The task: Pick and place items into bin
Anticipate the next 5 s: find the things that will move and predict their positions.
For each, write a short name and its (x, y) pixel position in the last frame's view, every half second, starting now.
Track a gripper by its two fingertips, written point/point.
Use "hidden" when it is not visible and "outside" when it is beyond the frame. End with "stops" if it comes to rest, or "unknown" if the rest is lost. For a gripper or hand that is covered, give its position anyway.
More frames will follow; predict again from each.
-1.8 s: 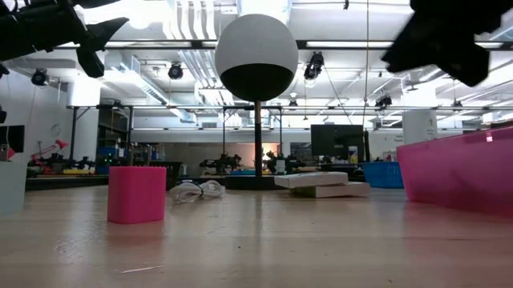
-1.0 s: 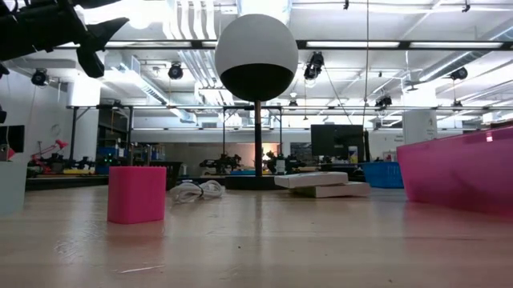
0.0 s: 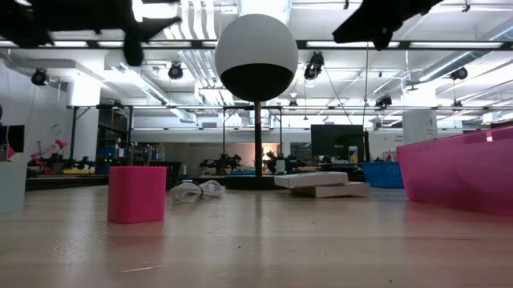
coiled white cable: (196, 191) (196, 191) (196, 191) (196, 191) (196, 191) (196, 191) (198, 191) (200, 191) (200, 191) (204, 185) (235, 145)
robot's left gripper: (181, 16)/(181, 0) (227, 35)/(229, 19) (224, 55)/(230, 39) (215, 102)/(227, 87) (207, 144)/(222, 133) (199, 162)/(216, 153) (195, 188)/(212, 180) (206, 198)/(224, 189) (205, 199)/(212, 196) (215, 193)/(217, 192) (250, 145)/(251, 143)
robot's right gripper: (333, 39)/(333, 41) (353, 54)/(352, 56) (360, 66)/(359, 67) (359, 66)/(359, 68) (359, 67)/(359, 68) stops

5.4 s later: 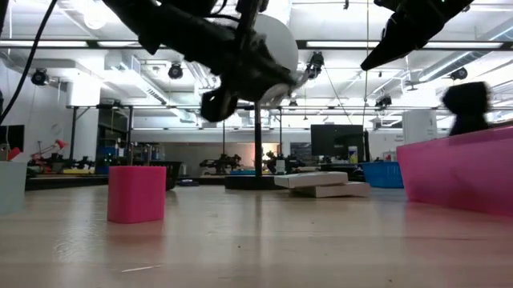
coiled white cable: (285, 86) (293, 71) (301, 56) (305, 50) (305, 51) (305, 51) (305, 51) (304, 52) (304, 53) (305, 55) (312, 56)
robot's left gripper: (292, 81)/(292, 80) (306, 38)/(307, 36) (305, 41)/(305, 40) (305, 43)/(305, 42) (304, 43)/(305, 42) (304, 44)/(305, 42) (304, 43)/(305, 42) (304, 45)/(304, 44) (303, 46)/(304, 44) (303, 47)/(303, 46) (302, 48)/(305, 39)
robot's right gripper: (361, 69)/(361, 70) (350, 51)/(350, 54) (341, 15)/(339, 26) (338, 6)/(331, 26) (316, 23)/(311, 42) (305, 28)/(303, 44) (301, 26)/(299, 42) (301, 29)/(300, 40) (300, 31)/(299, 36) (300, 33)/(300, 34) (305, 33)/(305, 33)

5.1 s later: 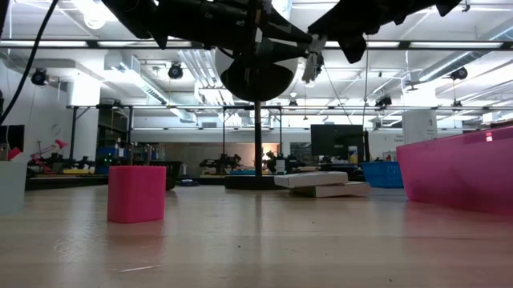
coiled white cable: (313, 56) (361, 69) (408, 83) (450, 97) (488, 112) hidden hidden hidden hidden hidden hidden
robot's right gripper: (309, 34)/(308, 34) (332, 49)/(332, 50) (372, 70)/(372, 70) (430, 85)/(430, 85) (478, 98)/(477, 98) (507, 131)/(507, 131) outside (511, 147)/(511, 149) (507, 139)/(504, 152) (409, 41)/(399, 58) outside

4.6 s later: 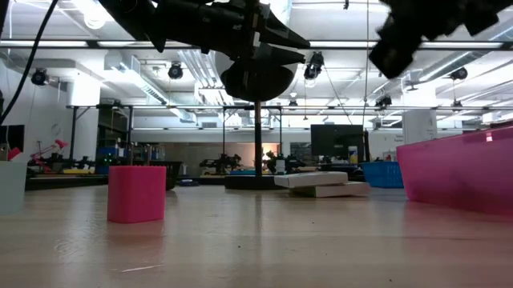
robot's left gripper: (301, 53)/(303, 44) (294, 36)/(296, 27) (226, 15)/(228, 7) (200, 27)/(204, 24) (195, 68)/(199, 65) (190, 93)/(193, 90) (192, 123)/(198, 118) (185, 147)/(192, 142) (178, 159)/(186, 155) (175, 174)/(184, 170) (177, 184)/(186, 181)
robot's right gripper: (388, 17)/(378, 32) outside outside outside/(363, 1) outside/(363, 3) (349, 7)/(347, 16) (338, 18)/(338, 26) (337, 19)/(338, 27) stops

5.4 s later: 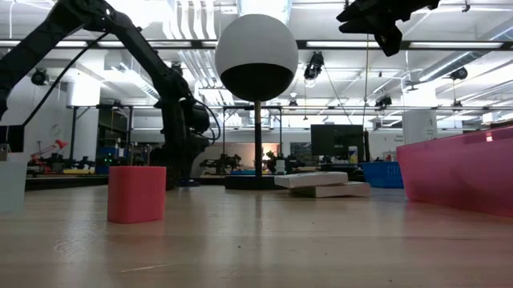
coiled dark cable: (187, 183) (183, 183) (178, 168) (167, 136) (165, 97) (181, 50) (184, 15) (207, 5) (241, 1) hidden hidden
robot's left gripper: (175, 185)/(183, 183) (178, 184)/(179, 184) (179, 173)/(180, 173) (177, 132)/(177, 132) (174, 87)/(174, 87) (186, 26)/(187, 25) outside outside outside outside outside
robot's right gripper: (337, 23)/(338, 30) (337, 23)/(338, 30) (337, 23)/(338, 30) (337, 23)/(338, 30) (337, 23)/(338, 30) (336, 21)/(337, 28) (333, 16)/(334, 23) outside/(332, 14) outside/(332, 15) outside outside

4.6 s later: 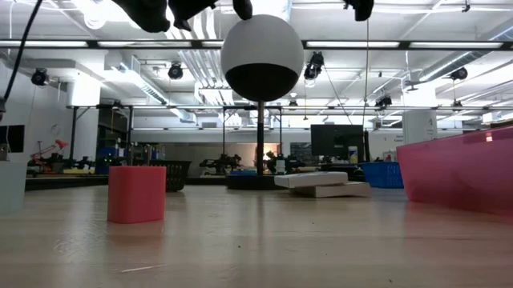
robot's right gripper: outside outside outside outside outside outside outside outside outside (387, 1)/(387, 1) (486, 13)/(486, 14)

